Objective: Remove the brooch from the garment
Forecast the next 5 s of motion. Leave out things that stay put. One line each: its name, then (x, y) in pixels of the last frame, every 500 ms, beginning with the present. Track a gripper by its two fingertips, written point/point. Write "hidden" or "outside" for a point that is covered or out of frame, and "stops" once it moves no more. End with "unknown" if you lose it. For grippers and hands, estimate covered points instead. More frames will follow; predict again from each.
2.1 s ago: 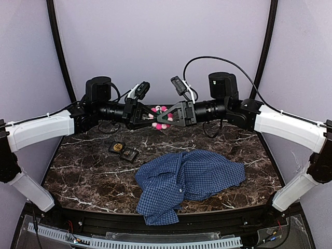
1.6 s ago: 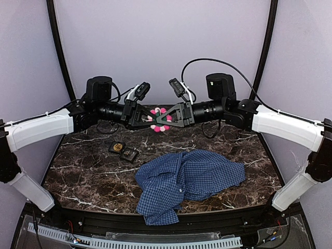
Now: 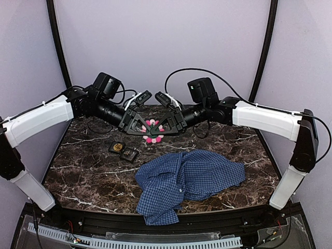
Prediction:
pink flower brooch: (153, 131) (154, 132) (155, 132) (158, 130) (161, 127) (164, 124) (164, 124) (164, 125) (164, 126) (164, 125) (162, 122)
left gripper: (150, 132)/(149, 133) (151, 133)/(150, 134) (152, 133)/(151, 135) (153, 134)/(152, 136) (154, 136)/(152, 138) (157, 128)/(157, 130) (160, 123)/(161, 125) (160, 124)/(162, 126) (161, 125)/(163, 127) (161, 123)/(162, 126) (160, 121)/(161, 124)
right gripper: (151, 132)/(153, 130) (153, 133)/(154, 131) (154, 134)/(155, 131) (159, 130)/(160, 128) (164, 127)/(165, 124) (167, 124)/(169, 121) (168, 123)/(170, 120) (170, 122)/(171, 119) (172, 122)/(172, 118) (170, 121)/(171, 118) (167, 120)/(168, 117)

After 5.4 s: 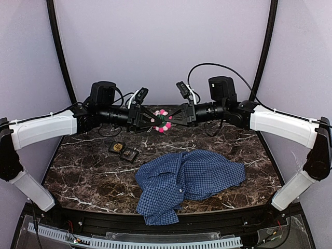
pink flower brooch: (161, 121) (161, 121) (161, 122) (161, 122) (162, 121) (163, 123) (164, 126) (163, 128) (163, 130) (163, 132) (163, 133)
left gripper: (159, 119)/(160, 123) (157, 120)/(159, 123) (159, 120)/(161, 123) (159, 120)/(161, 123) (159, 119)/(160, 122) (160, 122)/(161, 124) (160, 125)/(161, 127) (159, 126)/(160, 128) (159, 128)/(159, 130) (159, 130)/(159, 132) (159, 131)/(159, 133)
right gripper: (164, 119)/(166, 117) (164, 120)/(166, 118) (164, 120)/(166, 118) (164, 120)/(165, 118) (161, 122)/(163, 119) (162, 124)/(164, 121) (162, 126)/(164, 123) (162, 127)/(164, 125) (162, 129)/(163, 126) (161, 131)/(163, 128) (161, 132)/(163, 129)

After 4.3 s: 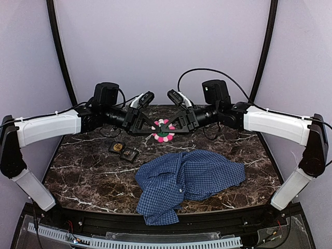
pink flower brooch: (163, 131) (163, 133) (162, 134) (162, 134) (163, 134) (163, 133) (165, 131) (161, 132) (153, 134) (145, 136) (123, 147)
left gripper: (159, 129)/(159, 131) (159, 130)/(159, 133) (159, 132)/(159, 134) (159, 132)/(159, 134) (159, 132)/(159, 134) (160, 131)/(160, 133) (161, 129)/(161, 131) (157, 130)/(158, 132) (150, 132)/(150, 134) (143, 134)/(142, 137) (123, 145)/(121, 148)
right gripper: (161, 130)/(163, 127) (161, 132)/(163, 129) (160, 133)/(162, 130) (160, 133)/(162, 131) (161, 133)/(163, 131) (161, 132)/(163, 129) (163, 130)/(165, 128) (166, 127)/(168, 124) (170, 121)/(172, 118) (175, 115)/(176, 112) (169, 133)/(171, 131)

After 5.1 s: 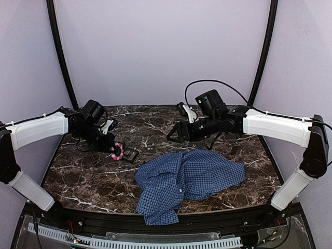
pink flower brooch: (117, 151) (117, 150) (116, 150) (121, 150) (131, 153) hidden hidden hidden (143, 169) stops
blue checked shirt: (184, 181) (184, 181) (187, 169) (201, 135) (217, 146) stops
left gripper: (117, 148)/(115, 151) (116, 148)/(115, 151) (116, 148)/(114, 151) (121, 149)/(119, 152) (134, 152)/(130, 156) (142, 161)/(136, 166) (145, 166)/(139, 171) (150, 170)/(144, 176) (145, 163)/(140, 170) (117, 137)/(115, 142) (82, 123)/(84, 132)
right gripper: (167, 139)/(170, 136) (175, 161)/(181, 162) (183, 150)/(187, 151) (210, 107)/(212, 109) (217, 125)/(223, 126) (208, 125)/(216, 127) (209, 125)/(216, 127) (208, 125)/(216, 127) (213, 122)/(221, 125) (228, 116)/(235, 119) (241, 119)/(245, 127)

